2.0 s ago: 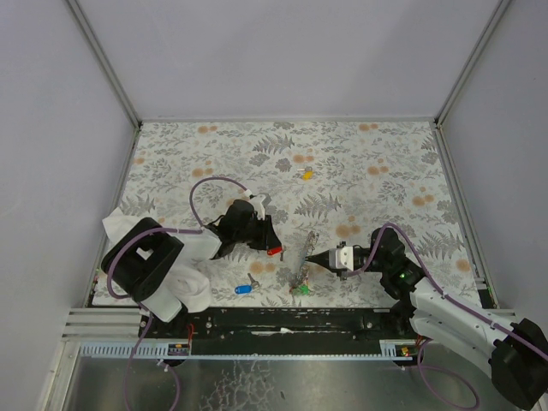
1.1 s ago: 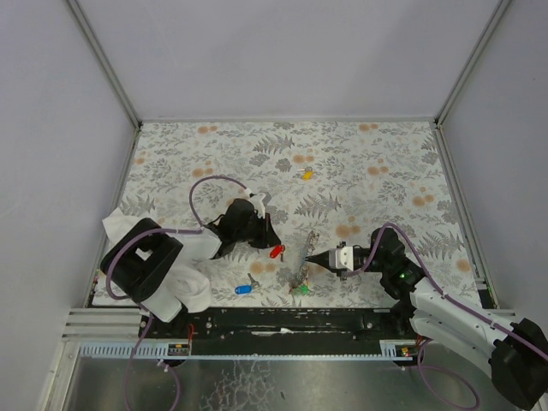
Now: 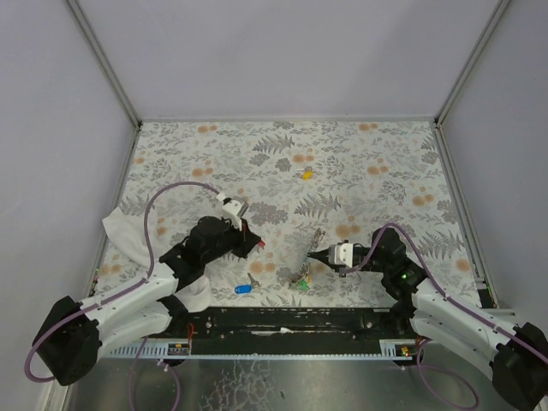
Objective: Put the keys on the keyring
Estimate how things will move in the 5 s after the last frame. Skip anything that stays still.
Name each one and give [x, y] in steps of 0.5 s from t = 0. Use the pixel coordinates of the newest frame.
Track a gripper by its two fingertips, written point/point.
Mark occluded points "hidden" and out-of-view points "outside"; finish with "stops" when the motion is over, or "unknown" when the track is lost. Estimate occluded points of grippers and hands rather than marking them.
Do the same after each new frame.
key with red tag: [261, 244] [271, 258] [274, 257] [274, 257] [274, 257] [274, 257] [274, 255] [274, 253] [275, 251] [280, 250] [286, 253]
robot's left gripper: [261, 238]/[261, 238] [268, 247]/[269, 247] [274, 247]/[274, 247] [273, 239]/[279, 243] [273, 243]/[278, 245] [273, 245]/[278, 246] [276, 246]/[278, 247] [276, 247]/[277, 247] [277, 239]/[277, 239] [280, 236]/[281, 236] [289, 251]/[289, 252]

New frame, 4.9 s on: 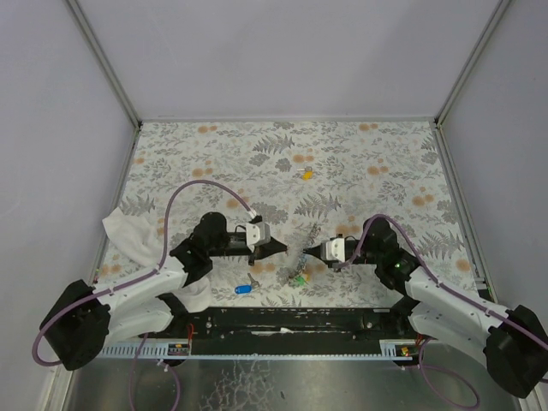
key with red tag: [286, 251] [286, 265] [285, 278] [285, 285] [286, 284] [287, 277] [288, 266] stops
large keyring with tagged keys: [304, 255] [301, 257] [298, 259] [297, 260] [298, 259] [300, 257] [301, 254] [298, 259] stops
robot's left gripper: [288, 248]/[288, 248] [292, 261]/[292, 262] [292, 262]/[292, 262] [293, 262]/[293, 263] [294, 261]/[294, 261] [292, 256]/[292, 257] [289, 255]/[289, 256] [287, 258]/[287, 258] [289, 261]/[289, 261] stops
robot's right gripper: [303, 251]/[303, 251] [300, 260]/[300, 260] [298, 261]/[298, 261] [298, 260]/[298, 260] [299, 258]/[299, 258] [303, 251]/[303, 251] [303, 243]/[303, 243] [300, 260]/[300, 260] stops

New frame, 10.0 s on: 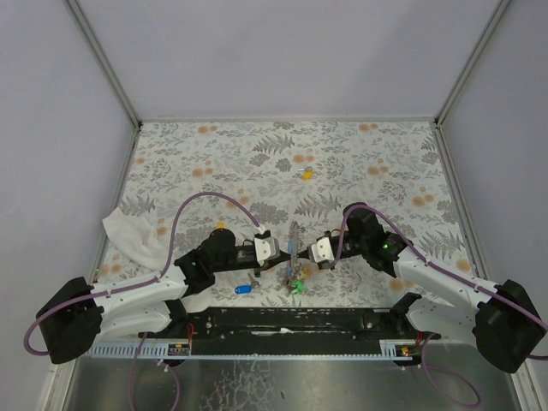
large keyring with tagged keys: [295, 258] [295, 258] [295, 258] [294, 256] [295, 255] [300, 254] [314, 252] [312, 255] [309, 258] [306, 261] [305, 261]
robot's left gripper: [292, 257]/[292, 258] [292, 257]/[292, 258] [292, 257]/[293, 257] [292, 253]/[292, 253] [290, 251]/[290, 251] [291, 252]/[291, 252] [286, 253]/[287, 253] [284, 248]/[288, 253] [298, 248]/[299, 256] [303, 253]/[303, 261] [304, 253]/[304, 259]
robot's right gripper: [297, 255]/[297, 255] [297, 256]/[297, 256] [296, 256]/[296, 256] [295, 254]/[295, 254] [297, 254]/[297, 254] [298, 251]/[298, 251] [312, 244]/[312, 244] [313, 248]/[313, 248] [307, 252]/[307, 252] stops

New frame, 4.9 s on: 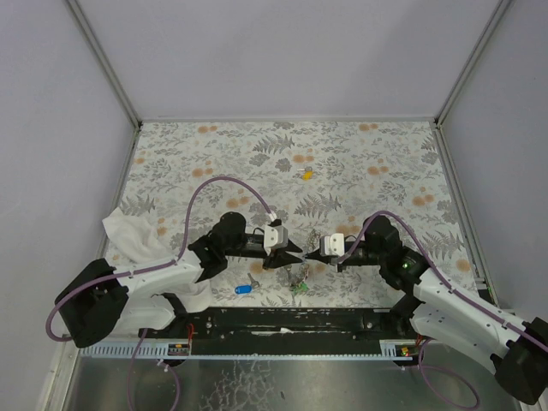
key with red tag: [289, 269] [289, 268] [289, 266] [278, 261] [276, 260] [280, 262] [281, 263] [280, 262] [280, 262] [289, 260] [299, 258]
large keyring with tagged keys: [305, 261] [305, 261] [305, 261] [289, 251] [278, 250] [268, 251] [261, 250] [259, 246] [256, 242] stops
robot's left gripper: [303, 252]/[303, 259] [305, 253]/[305, 259] [304, 255]/[304, 255] [288, 246]/[288, 246] [274, 246]/[274, 246] [265, 238]/[265, 239] [256, 233]/[257, 233] [257, 233]/[257, 233] [257, 234]/[257, 234] stops
robot's right gripper: [305, 256]/[305, 256] [304, 257]/[304, 257] [304, 257]/[304, 256] [305, 247]/[307, 236] [299, 245]/[302, 233] [291, 252]/[295, 242] [285, 260]/[291, 251] [285, 265]/[288, 259] [284, 263]/[285, 260] [289, 259]/[289, 259] [319, 256]/[319, 256]

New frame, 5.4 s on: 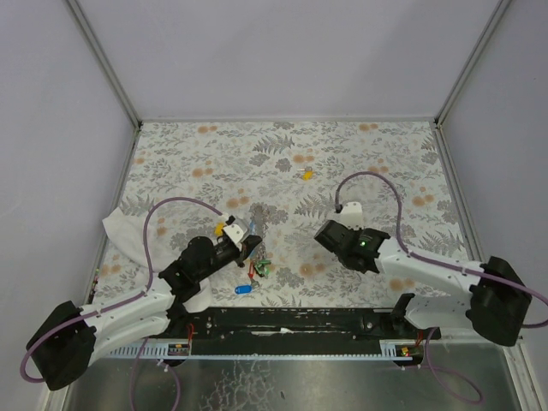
key with red tag: hidden hidden hidden hidden [325, 250] [328, 253] [329, 259] stops
robot's right gripper: [352, 249]/[352, 249] [354, 254]/[354, 254] [316, 256]/[322, 256] [318, 242]/[333, 240] [310, 240]/[324, 234] [331, 245]/[347, 242] [337, 254]/[352, 251] [316, 259]/[324, 252] [316, 260]/[320, 257] [319, 262]/[322, 260] [322, 262]/[324, 260]

